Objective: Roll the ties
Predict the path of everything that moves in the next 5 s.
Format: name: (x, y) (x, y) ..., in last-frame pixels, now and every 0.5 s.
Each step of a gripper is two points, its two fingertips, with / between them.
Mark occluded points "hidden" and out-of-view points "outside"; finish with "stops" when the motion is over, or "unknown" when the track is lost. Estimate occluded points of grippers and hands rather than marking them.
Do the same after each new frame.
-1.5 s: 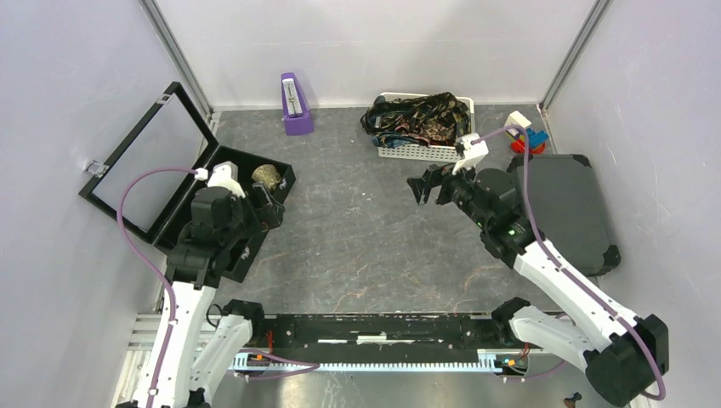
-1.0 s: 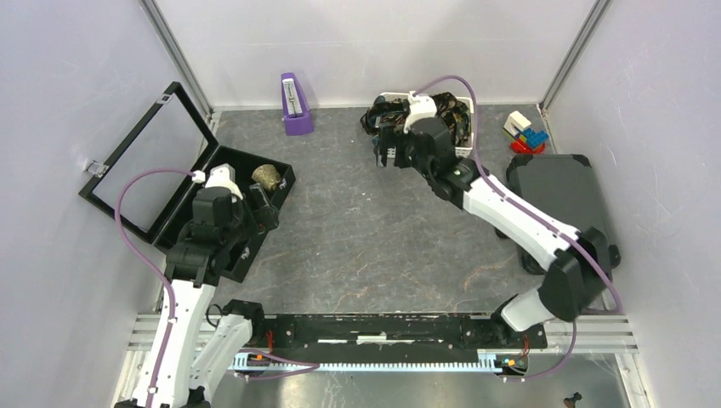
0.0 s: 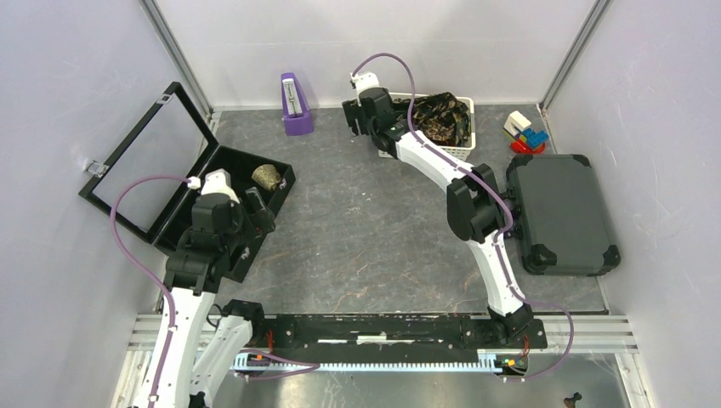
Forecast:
black tie with gold floral pattern: (427, 117) (421, 112) (414, 107) (408, 102) (431, 115) (454, 151) (462, 162) (429, 198) (428, 212) (438, 214) (441, 215)
robot's left gripper: (239, 224)/(271, 213) (239, 224)/(270, 213) (239, 225)/(270, 213) (240, 225)/(271, 214) (251, 224)/(281, 212) (303, 221)/(321, 210) (306, 226)/(325, 216) (300, 233)/(321, 223) (324, 247)/(347, 243) (362, 252)/(387, 256) (393, 239)/(417, 246)
robot's right gripper: (356, 121)/(378, 113) (366, 122)/(369, 121) (371, 102)/(371, 102) (411, 21)/(411, 21) (441, 52)/(441, 52) (479, 110)/(479, 110) (494, 96)/(494, 96) (411, 178)/(411, 178) (448, 180)/(448, 180) (454, 191)/(454, 191) (460, 194)/(460, 194)

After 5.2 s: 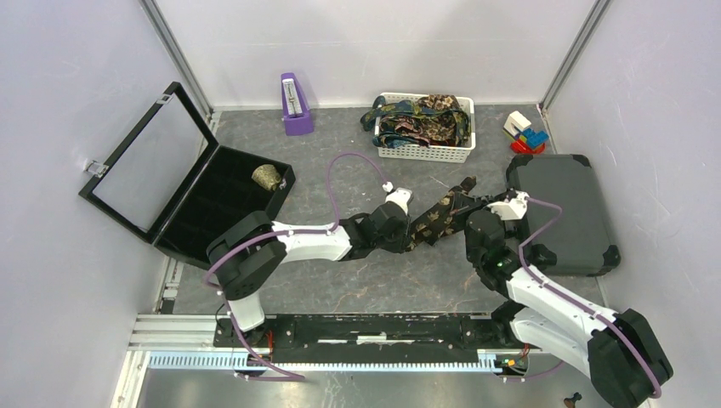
black tie with gold floral pattern: (442, 215) (428, 219) (419, 222) (417, 224) (417, 224) (419, 223) (419, 224) (417, 223) (403, 224) (396, 238) (396, 253)
robot's left gripper: (403, 239)/(409, 241) (374, 214)/(374, 214) (348, 230)/(351, 231) (352, 223)/(381, 235) (302, 239)/(326, 239) (319, 249)/(334, 240) (332, 244)/(344, 235) (343, 236)/(344, 236) (308, 236)/(308, 236) (290, 256)/(291, 256) (262, 269)/(287, 260)
robot's right gripper: (459, 193)/(459, 193) (435, 196)/(435, 196) (418, 214)/(418, 214) (419, 212)/(441, 221) (398, 204)/(423, 201) (386, 224)/(407, 217) (392, 233)/(411, 226) (394, 232)/(413, 225) (415, 212)/(440, 208) (438, 204)/(459, 205) (443, 201)/(466, 203)

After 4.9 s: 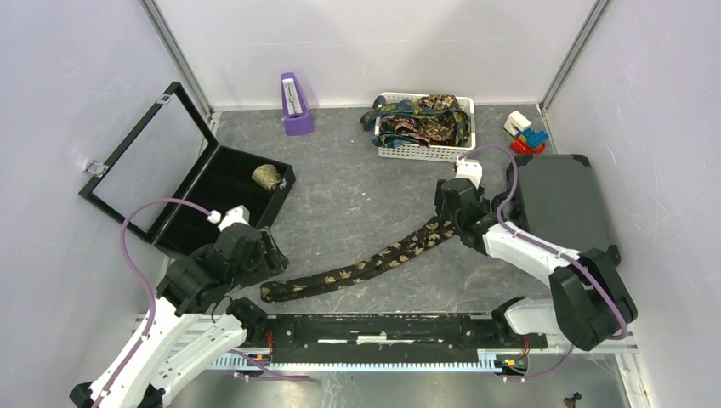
robot's left gripper: (264, 269)/(287, 260) (278, 258)/(301, 253) (282, 257)/(305, 257) stops
robot's right gripper: (442, 202)/(464, 204) (453, 180)/(474, 184) (461, 183)/(479, 186) (468, 183)/(471, 184) (473, 179)/(473, 179) (482, 204)/(482, 204) (487, 198)/(487, 198) (472, 187)/(500, 195) (466, 216)/(488, 229) (476, 213)/(488, 222) (481, 213)/(485, 216)

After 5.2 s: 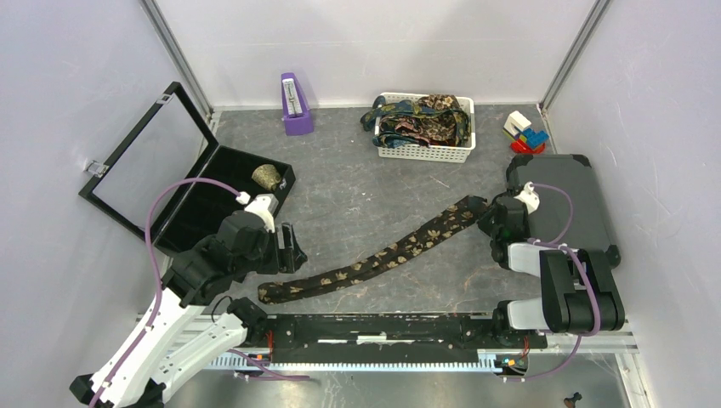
black tie with gold floral pattern: (397, 252) (392, 254) (396, 244) (420, 220) (426, 214) (432, 209) (432, 209) (433, 208) (432, 209) (427, 210) (420, 212)
robot's left gripper: (282, 256)/(306, 257) (282, 256)/(306, 257) (282, 256)/(306, 257) (282, 256)/(307, 257) (287, 258)/(311, 258) (303, 268)/(322, 260) (322, 275)/(334, 262) (332, 274)/(340, 262) (336, 270)/(337, 269) (330, 260)/(330, 260) (315, 274)/(315, 274)
robot's right gripper: (482, 214)/(483, 215) (476, 211)/(476, 211) (476, 186)/(476, 186) (495, 152)/(495, 152) (500, 135)/(509, 140) (500, 127)/(518, 137) (467, 182)/(485, 187) (459, 201)/(477, 205) (448, 208)/(464, 209) (403, 235)/(418, 231) (345, 230)/(355, 226)

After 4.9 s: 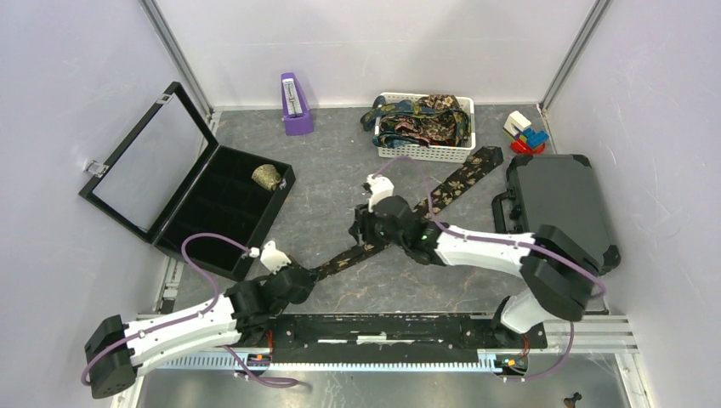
robot's left gripper: (316, 274)/(316, 274) (315, 272)/(320, 269) (305, 278)/(317, 268) (312, 282)/(321, 273) (322, 286)/(326, 283) (343, 286)/(344, 286) (347, 282)/(347, 282) (343, 277)/(343, 277) (325, 274)/(325, 274) (310, 282)/(326, 272) (298, 281)/(321, 268)
robot's right gripper: (351, 229)/(362, 225) (336, 251)/(344, 247) (341, 260)/(348, 256) (340, 254)/(347, 250) (338, 245)/(344, 241) (341, 251)/(345, 248) (345, 257)/(348, 255) (347, 259)/(350, 257) (337, 250)/(341, 248) (336, 252)/(340, 250) (340, 260)/(342, 259)

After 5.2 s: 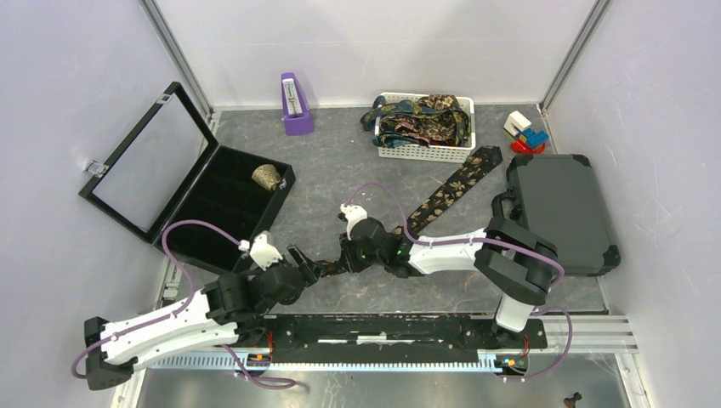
black tie with gold floral pattern: (420, 218) (420, 218) (420, 218) (420, 218) (419, 218) (416, 218) (414, 219) (411, 219) (410, 220) stops
robot's left gripper: (298, 280)/(320, 267) (307, 277)/(319, 267) (313, 278)/(322, 271) (315, 272)/(322, 266) (318, 273)/(318, 273) (308, 275)/(308, 275) (304, 273)/(304, 273) (302, 273)/(302, 273) (299, 271)/(299, 271) stops
robot's right gripper: (340, 262)/(342, 260) (344, 265)/(346, 264) (344, 265)/(346, 264) (344, 266)/(346, 264) (344, 266)/(346, 265) (329, 265)/(335, 261) (320, 266)/(320, 265) (314, 273)/(314, 273) (312, 269)/(312, 269) (312, 270)/(312, 270) (304, 274)/(304, 274)

